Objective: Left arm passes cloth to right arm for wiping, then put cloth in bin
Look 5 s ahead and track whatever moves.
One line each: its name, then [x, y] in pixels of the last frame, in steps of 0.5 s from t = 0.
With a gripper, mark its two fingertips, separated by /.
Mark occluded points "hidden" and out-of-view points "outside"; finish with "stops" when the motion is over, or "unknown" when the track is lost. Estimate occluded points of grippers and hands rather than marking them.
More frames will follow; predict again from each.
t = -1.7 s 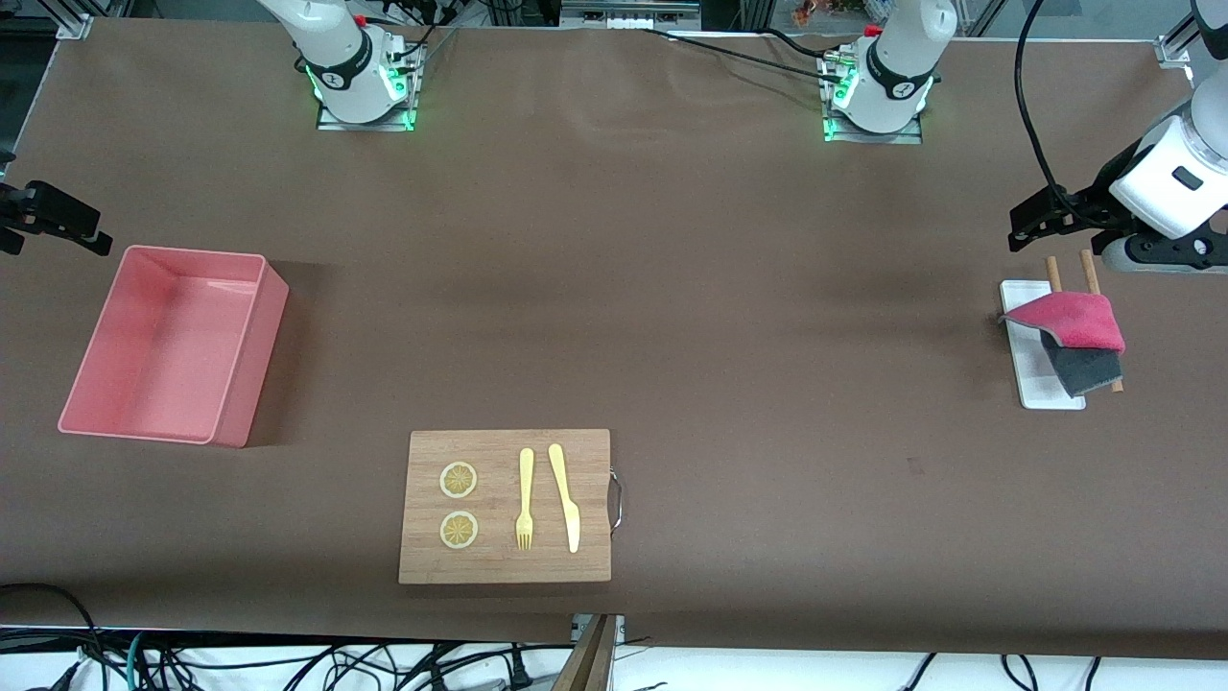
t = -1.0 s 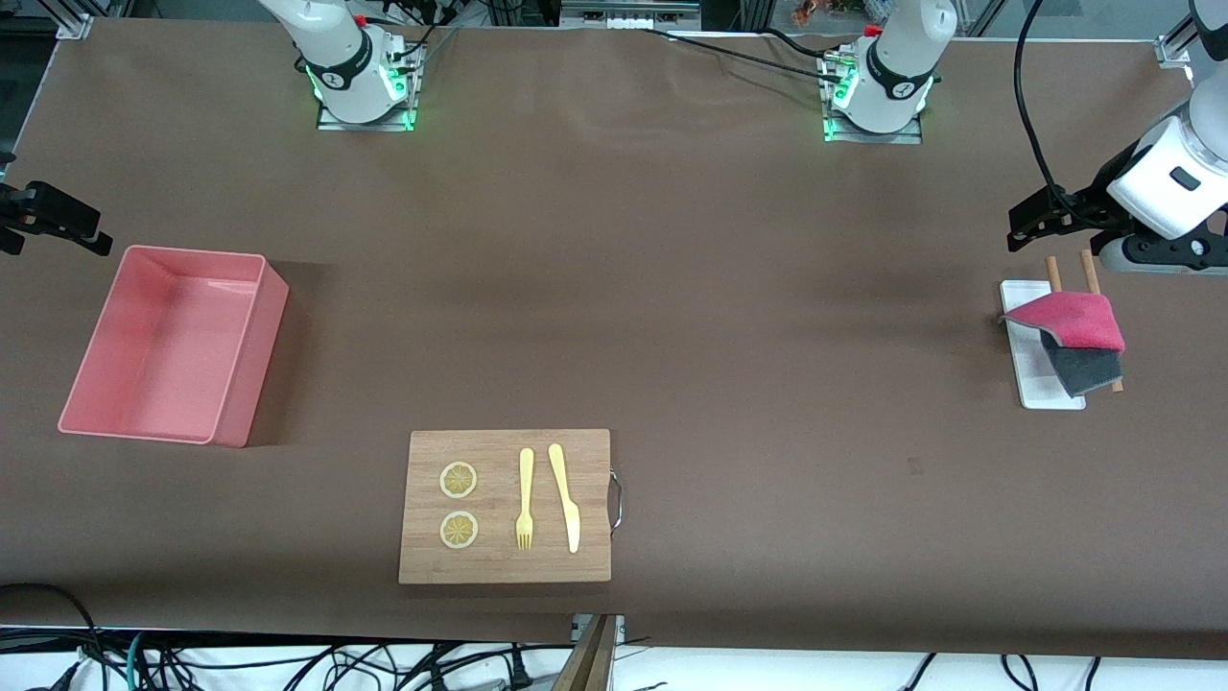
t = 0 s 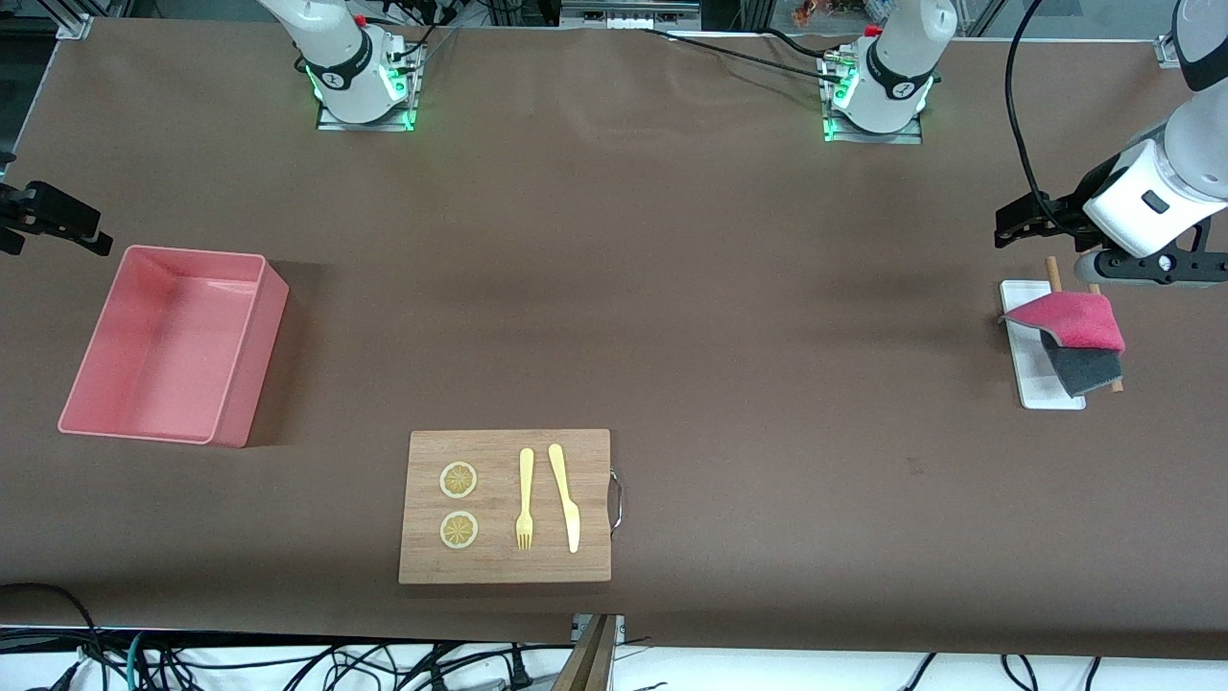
robot's left gripper: [999, 240]/[1073, 242] [995, 248]/[1067, 251] [1011, 270]/[1085, 262] [1012, 311]/[1077, 280] [992, 310]/[1032, 267] [1015, 329]/[1043, 283] [1019, 335]/[1039, 287] [1036, 323]/[1045, 301] [1038, 318]/[1039, 317] [1044, 323]/[1045, 322] [1050, 310]/[1050, 309]

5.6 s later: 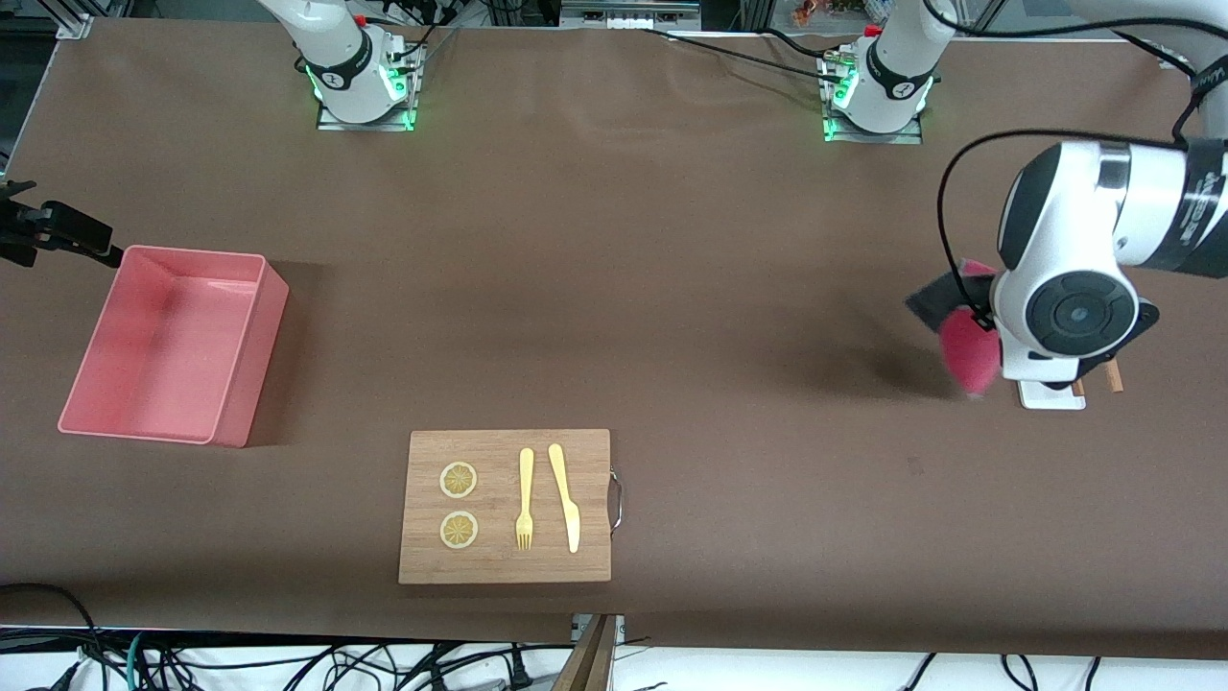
pink and grey cloth: [961, 324] [863, 291] [792, 269] [707, 262] [587, 259] [575, 271] [562, 265] stops
robot's left gripper: [1015, 284]/[1016, 283] [908, 249]/[909, 248] [808, 212]/[809, 211] [725, 215]/[726, 215] [593, 221]/[595, 220] [547, 216]/[547, 215] stops
robot's right gripper: [35, 259]/[116, 260] [75, 264]/[149, 267] [207, 270]/[263, 295] [361, 263]/[392, 314] [457, 244]/[480, 301] [495, 217]/[519, 274] [483, 218]/[505, 277] [460, 242]/[476, 303] [489, 262]/[503, 322] [517, 264]/[532, 322] [540, 286]/[545, 303]

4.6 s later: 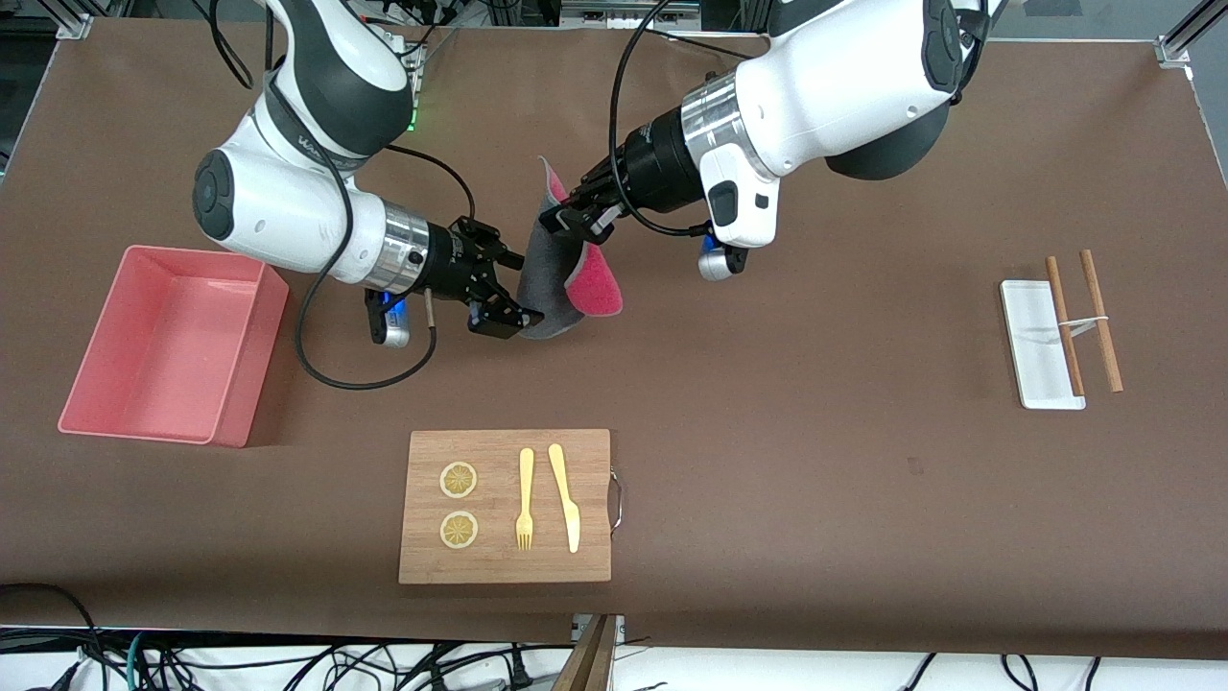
pink and grey cloth: [564, 267] [566, 259] [553, 269] [552, 278] [554, 312] [573, 301] [548, 310] [514, 322] [436, 335] [386, 342] [384, 342]
robot's left gripper: [544, 222]/[545, 221] [544, 222]/[545, 221] [542, 228]/[549, 217] [582, 252]/[614, 205] [701, 251]/[760, 222] [799, 254]/[870, 242] [907, 256]/[984, 266] [997, 246]/[1071, 263] [998, 233]/[1078, 249] stops
robot's right gripper: [524, 267]/[538, 319] [542, 292]/[544, 298] [530, 304]/[530, 305] [523, 308]/[524, 309] [537, 307]/[538, 308] [562, 295]/[563, 296] [527, 307]/[528, 308] [473, 332]/[473, 333] [396, 341]/[397, 342] [329, 350]/[330, 350] [354, 351]/[355, 351]

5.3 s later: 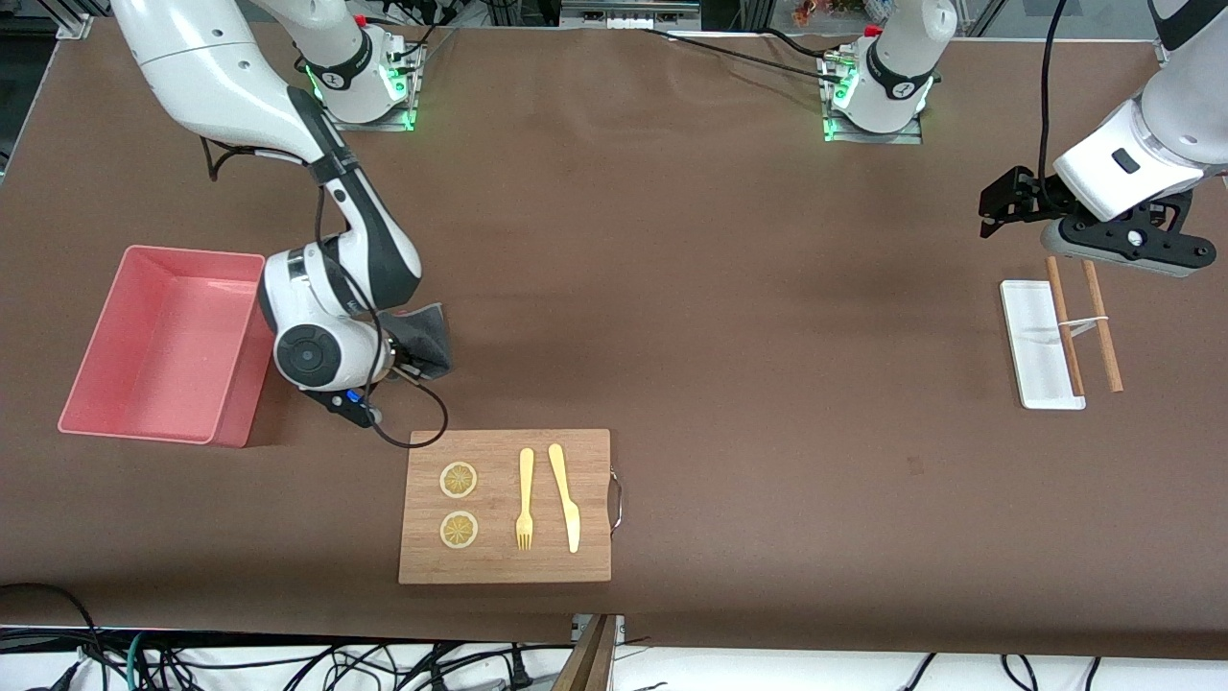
pink and grey cloth: [412, 340] [465, 340] [528, 328] [528, 326] [472, 336] [401, 347] [312, 330] [267, 327] [223, 325] [194, 322] [197, 328]
robot's right gripper: [398, 352]/[399, 353] [454, 352]/[455, 353] [526, 330]/[527, 331] [515, 329]/[515, 330] [429, 345]/[430, 346] [361, 354]/[362, 355] [285, 322]/[286, 322] [120, 279]/[122, 280] [113, 294]/[115, 294] [166, 327]/[167, 327] [150, 342]/[174, 343]

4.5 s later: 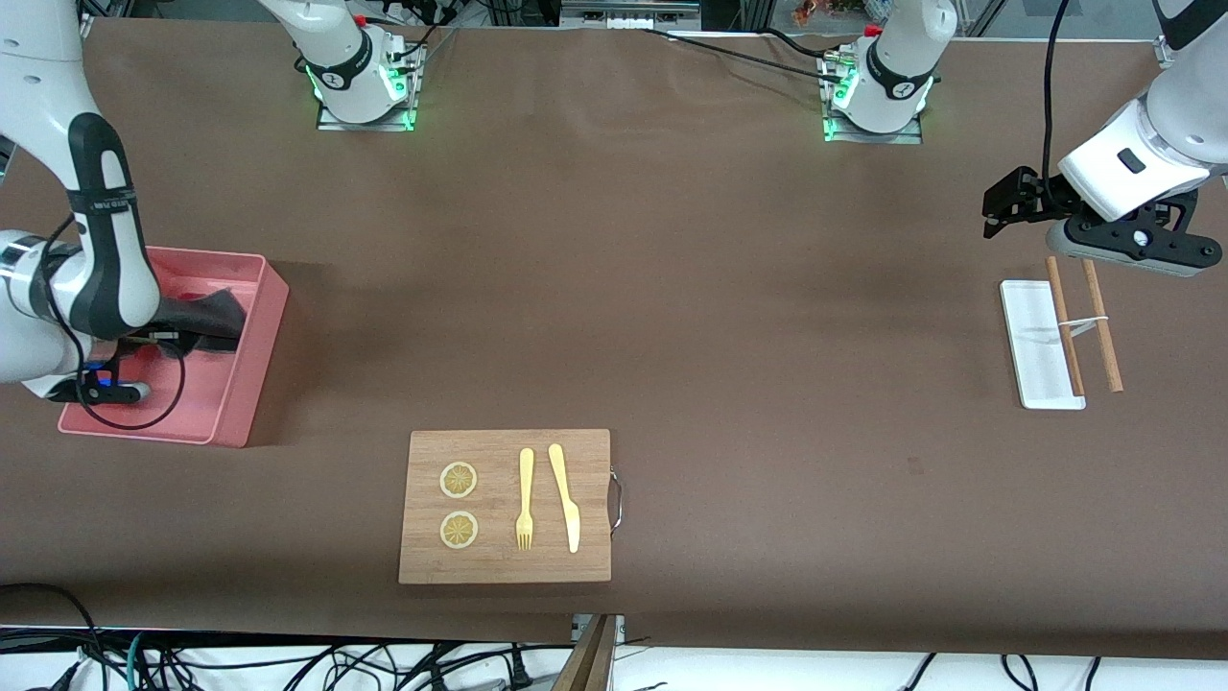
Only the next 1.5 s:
robot's right gripper: [169, 329]/[170, 329] [141, 343]/[170, 344] [51, 300]/[122, 299] [89, 278]/[168, 264]

